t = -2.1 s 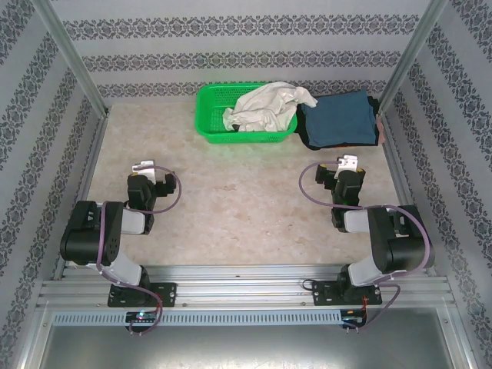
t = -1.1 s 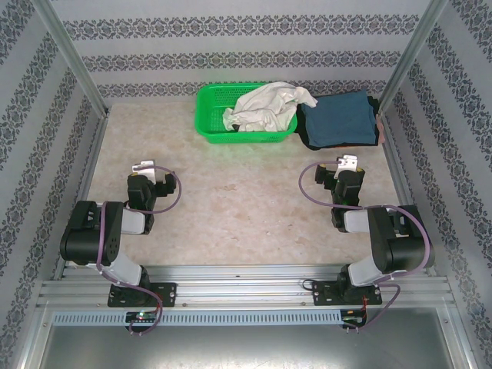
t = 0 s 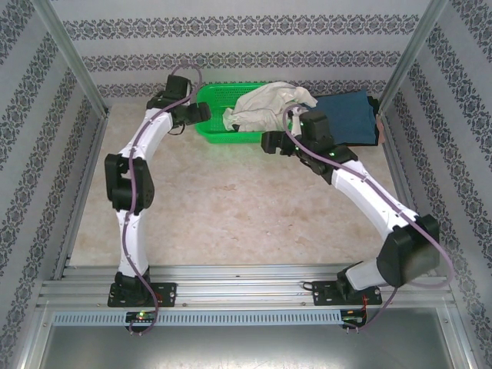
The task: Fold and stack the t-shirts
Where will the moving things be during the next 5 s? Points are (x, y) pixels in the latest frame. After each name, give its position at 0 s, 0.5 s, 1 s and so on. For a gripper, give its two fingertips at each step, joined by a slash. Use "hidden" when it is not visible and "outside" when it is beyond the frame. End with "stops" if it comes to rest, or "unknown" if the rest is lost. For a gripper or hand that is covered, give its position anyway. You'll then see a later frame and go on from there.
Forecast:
white printed t-shirt: (267, 108) (264, 110) (256, 115) (248, 120) (240, 125) (253, 151) (266, 178) (261, 179) (256, 181) (252, 181) (252, 181)
green plastic basket: (246, 112) (242, 115) (235, 123) (228, 132) (221, 141) (181, 135) (141, 128) (136, 129) (131, 131) stops
robot's left gripper: (183, 120)/(204, 114) (192, 132)/(197, 131) (192, 160)/(195, 159) (191, 172)/(194, 170) (184, 174)/(186, 172) (152, 167)/(152, 164) (141, 164)/(140, 162) (119, 167)/(119, 165) (125, 164)/(124, 138) (188, 157)/(209, 142) (198, 187)/(215, 173)
robot's right gripper: (266, 138)/(291, 138) (244, 127)/(268, 128) (235, 134)/(258, 130) (240, 162)/(257, 156) (242, 120)/(243, 120) (280, 74)/(281, 74) (264, 125)/(264, 125) (248, 137)/(249, 138) (225, 145)/(234, 147) (272, 154)/(290, 158) (280, 176)/(301, 181)

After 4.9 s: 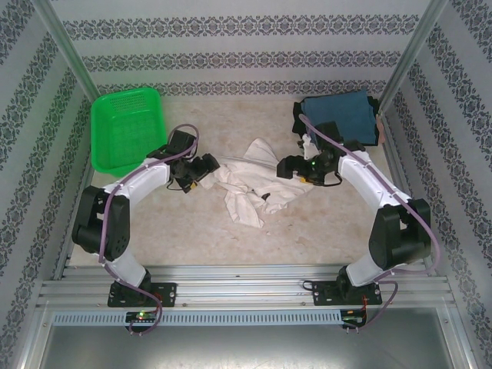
white printed t-shirt: (252, 181) (252, 181) (252, 181) (253, 181) (253, 180) (266, 176) (283, 171) (300, 166) (302, 167) (301, 168) (298, 170)
robot's left gripper: (197, 184)/(215, 169) (203, 193)/(215, 181) (208, 187)/(208, 187) (209, 171)/(210, 171) (203, 154)/(204, 154) (200, 149)/(200, 149) (202, 97)/(203, 97) (211, 46)/(212, 46) (246, 159)/(256, 152) (256, 159)/(268, 152) (260, 164)/(275, 161)
robot's right gripper: (279, 175)/(300, 180) (285, 178)/(305, 185) (285, 180)/(305, 188) (291, 177)/(310, 186) (299, 181)/(315, 193) (297, 186)/(297, 186) (321, 117)/(321, 118) (330, 104)/(331, 104) (331, 153)/(331, 154) (329, 157)/(329, 157) (324, 167)/(325, 167)

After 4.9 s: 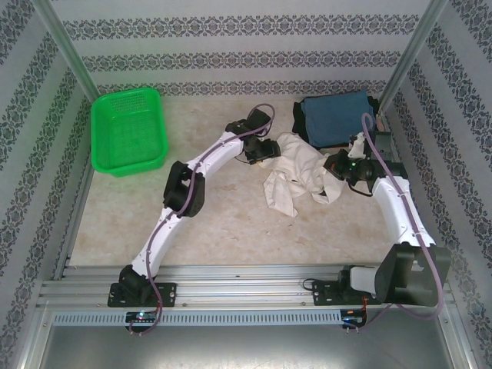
white printed t-shirt: (300, 170) (292, 171) (284, 173) (276, 172) (266, 163) (264, 137) (269, 107) (270, 111) (271, 115) (261, 132) (248, 151)
robot's left gripper: (261, 160)/(275, 156) (259, 167)/(271, 166) (258, 167)/(259, 167) (217, 178)/(217, 178) (221, 147)/(222, 147) (216, 45)/(216, 45) (179, 6)/(179, 6) (183, 20)/(183, 20) (213, 26)/(213, 25) (182, 96)/(192, 88) (190, 82)/(207, 73)
robot's right gripper: (325, 165)/(325, 165) (324, 167)/(324, 167) (321, 168)/(321, 168) (300, 191)/(301, 191) (301, 176)/(301, 176) (321, 97)/(322, 97) (332, 53)/(334, 54) (350, 79)/(351, 80) (321, 78)/(322, 78) (205, 182)/(207, 182) (208, 166)/(224, 177)

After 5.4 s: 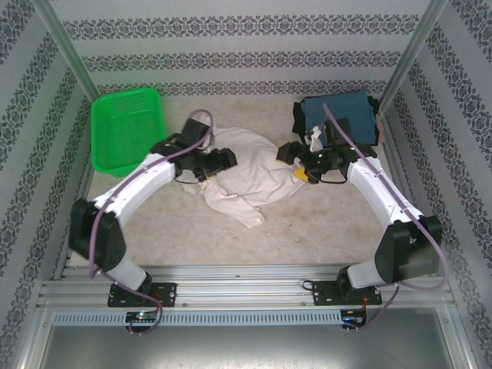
white printed t-shirt: (238, 167) (238, 167) (238, 167) (238, 167) (239, 166) (239, 160) (236, 156) (233, 152) (238, 165) (239, 178) (240, 182)
robot's left gripper: (217, 173)/(234, 164) (248, 192)/(264, 190) (254, 212)/(271, 213) (255, 218)/(268, 220) (257, 216)/(257, 217) (206, 157)/(207, 157) (185, 152)/(185, 152) (176, 133)/(176, 133) (162, 132)/(163, 132) (176, 165)/(177, 165) (173, 172)/(174, 171)
robot's right gripper: (276, 159)/(293, 173) (279, 173)/(297, 185) (285, 172)/(303, 184) (289, 172)/(307, 185) (292, 175)/(309, 188) (303, 156)/(316, 164) (298, 161)/(298, 161) (319, 129)/(319, 130) (325, 143)/(326, 143) (313, 173)/(314, 174) (303, 159)/(312, 167)

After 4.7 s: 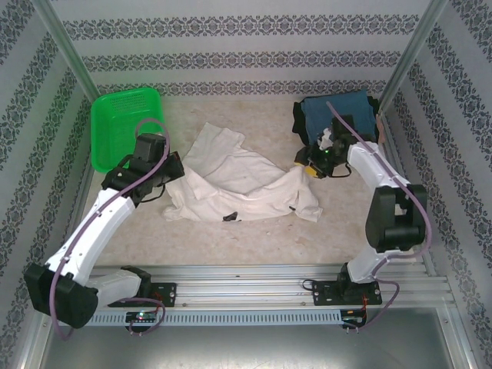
white printed t-shirt: (240, 181) (240, 182) (240, 182) (241, 179) (245, 162) (249, 145) (248, 113) (256, 117) (256, 72) (252, 53) (257, 135)
robot's left gripper: (178, 165)/(178, 165) (174, 176)/(174, 176) (174, 175)/(175, 175) (174, 175)/(175, 175) (174, 170)/(174, 170) (151, 94)/(151, 94) (126, 40)/(127, 40) (164, 18)/(164, 17) outside outside (163, 157)/(163, 157)
robot's right gripper: (297, 163)/(306, 171) (310, 165)/(318, 173) (313, 169)/(318, 177) (315, 169)/(316, 171) (318, 162)/(318, 162) (342, 91)/(342, 91) (382, 45)/(382, 45) (370, 39)/(369, 39) outside (395, 7)/(395, 8) (332, 160)/(332, 160)

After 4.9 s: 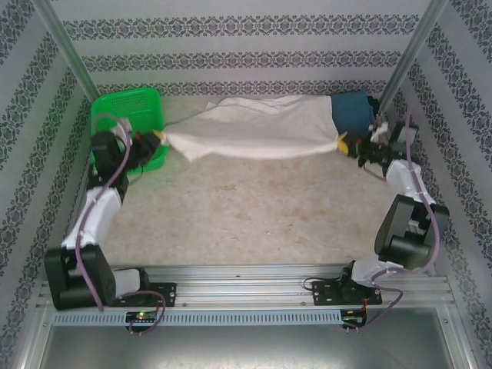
white printed t-shirt: (259, 128) (249, 165) (246, 181) (245, 186) (246, 180) (247, 179) stops
robot's left gripper: (161, 134)/(161, 134) (157, 209)/(157, 209) (145, 236)/(145, 236) (143, 237)/(143, 237) (147, 199)/(147, 199) (150, 189)/(151, 189) (150, 189)/(150, 189) (152, 185)/(152, 185) (148, 179)/(162, 168) (143, 206)/(160, 189) (149, 219)/(160, 207)
robot's right gripper: (338, 139)/(338, 139) (326, 205)/(326, 206) (334, 225)/(334, 226) (339, 230)/(339, 231) (339, 212)/(339, 212) (336, 202)/(336, 203) (332, 193)/(333, 194) (328, 187)/(329, 189) (324, 169)/(334, 178) (322, 190)/(335, 204) (318, 201)/(328, 213)

